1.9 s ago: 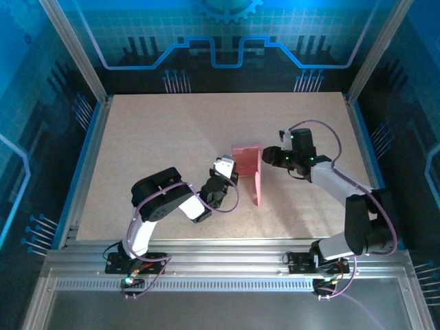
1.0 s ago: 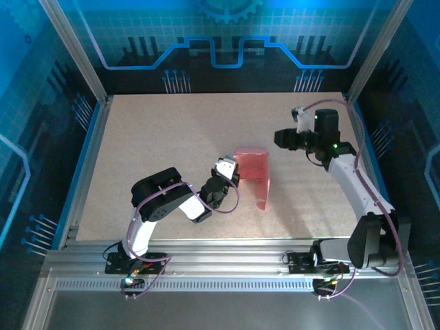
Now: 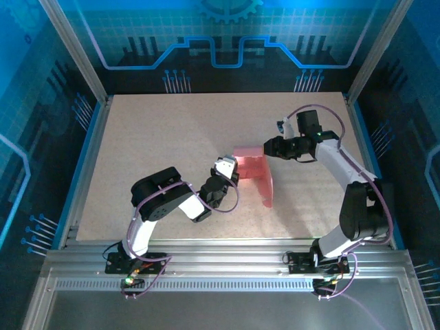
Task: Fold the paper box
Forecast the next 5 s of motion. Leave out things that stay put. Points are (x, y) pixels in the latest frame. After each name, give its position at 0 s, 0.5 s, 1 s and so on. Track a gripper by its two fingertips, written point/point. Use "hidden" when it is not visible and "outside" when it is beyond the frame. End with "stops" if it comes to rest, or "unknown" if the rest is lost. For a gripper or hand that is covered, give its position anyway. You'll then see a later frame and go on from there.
robot's right gripper: (262, 151)/(268, 153) (274, 149)/(280, 151) (268, 160)/(273, 161) (273, 156)/(282, 156) (262, 177)/(273, 175) (271, 173)/(272, 173) (270, 176)/(270, 176) (270, 177)/(270, 177) (272, 171)/(280, 177) (283, 146)/(291, 148) (268, 159)/(273, 162)

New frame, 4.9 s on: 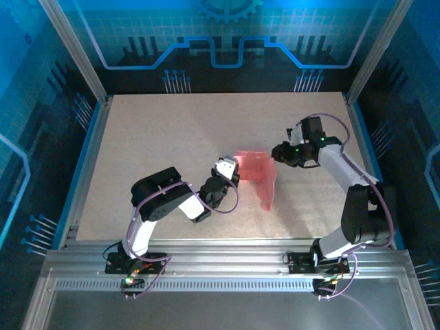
pink paper box: (258, 175) (256, 175) (256, 175) (256, 176) (258, 177) (258, 176) (258, 175) (262, 174) (265, 173) stops
robot's left gripper: (235, 160)/(235, 160) (236, 160)/(236, 160) (237, 160)/(237, 160) (238, 160)/(238, 160) (239, 161)/(239, 161) (239, 161)/(239, 161) (239, 161)/(239, 161) (239, 162)/(239, 162) (240, 162)/(240, 162) (241, 161)/(241, 161) (244, 159)/(244, 159)
robot's right gripper: (272, 157)/(277, 160) (266, 160)/(271, 163) (266, 161)/(270, 164) (268, 161)/(275, 165) (280, 141)/(291, 142) (253, 141)/(259, 130) (251, 157)/(255, 146) (254, 160)/(257, 149) (253, 161)/(255, 149) (266, 147)/(280, 140) (273, 187)/(289, 184)

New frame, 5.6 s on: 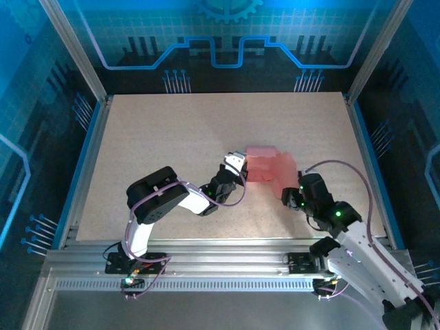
pink paper box: (271, 171) (269, 167) (250, 142) (247, 132) (244, 124) (243, 124) (243, 119) (242, 115) (241, 116) (249, 123) (259, 138)
robot's left gripper: (244, 159)/(244, 159) (244, 160)/(244, 160) (239, 162)/(249, 165) (221, 153)/(243, 161) (175, 155)/(196, 152) (185, 152)/(199, 142) (211, 146)/(214, 135) (219, 142)/(219, 137) (221, 137)/(221, 137) (224, 143)/(224, 143) (227, 149)/(227, 149)
robot's right gripper: (286, 193)/(298, 194) (284, 185)/(284, 185) (268, 159)/(268, 159) (267, 145)/(268, 144) (263, 141)/(263, 141) (250, 151)/(250, 151) (248, 146)/(248, 146) (247, 145)/(247, 145) (244, 149)/(250, 148) (267, 142)/(287, 135) (268, 114)/(281, 99)

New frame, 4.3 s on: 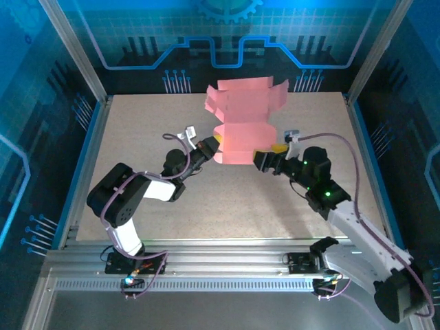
pink paper box: (245, 118) (255, 132) (260, 139) (261, 140) (255, 146) (248, 153) (247, 157) (243, 167) (241, 164) (239, 171) (238, 176)
robot's left gripper: (220, 137)/(220, 137) (226, 147)/(226, 147) (226, 150)/(226, 150) (226, 150)/(226, 150) (220, 152)/(220, 152) (211, 147)/(220, 156) (181, 149)/(194, 150) (177, 149)/(189, 145) (188, 136)/(204, 135) (204, 145)/(212, 149) (209, 150)/(212, 152)
robot's right gripper: (255, 151)/(271, 147) (271, 117)/(291, 104) (267, 110)/(274, 94) (262, 114)/(267, 98) (260, 113)/(260, 111) (249, 121)/(249, 121) (244, 129)/(245, 129) (242, 138)/(242, 138) (240, 138)/(240, 137) (236, 147)/(237, 146) (237, 149)/(237, 148)

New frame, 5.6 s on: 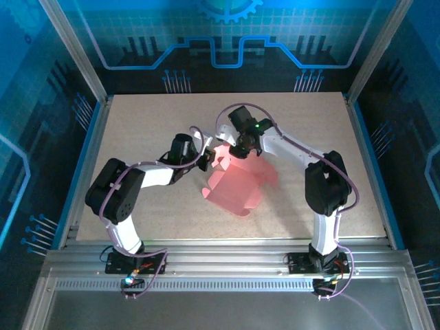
robot's left gripper: (215, 154)/(215, 154) (214, 156)/(214, 156) (214, 156)/(214, 156) (214, 156)/(214, 156) (214, 156)/(214, 156) (211, 155)/(219, 161) (193, 148)/(209, 153) (197, 140)/(205, 140) (207, 158)/(214, 160) (216, 161)/(220, 163) (201, 154)/(213, 158)
robot's right gripper: (235, 152)/(238, 146) (237, 145)/(244, 137) (244, 145)/(250, 141) (242, 150)/(247, 147) (241, 155)/(246, 150) stops

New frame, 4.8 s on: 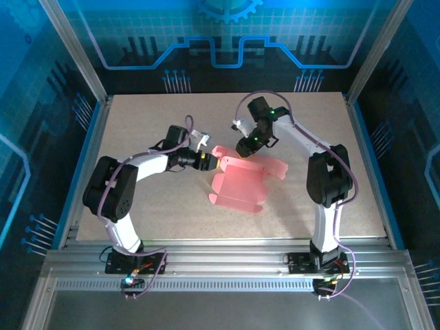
robot's left gripper: (210, 160)/(219, 163) (208, 138)/(217, 141) (224, 142)/(229, 146) (221, 154)/(226, 157) (216, 157)/(225, 161) (216, 159)/(227, 164) (219, 164)/(231, 169) (221, 164)/(232, 168) (218, 165)/(227, 166) (220, 163)/(229, 164) (224, 170)/(229, 174)

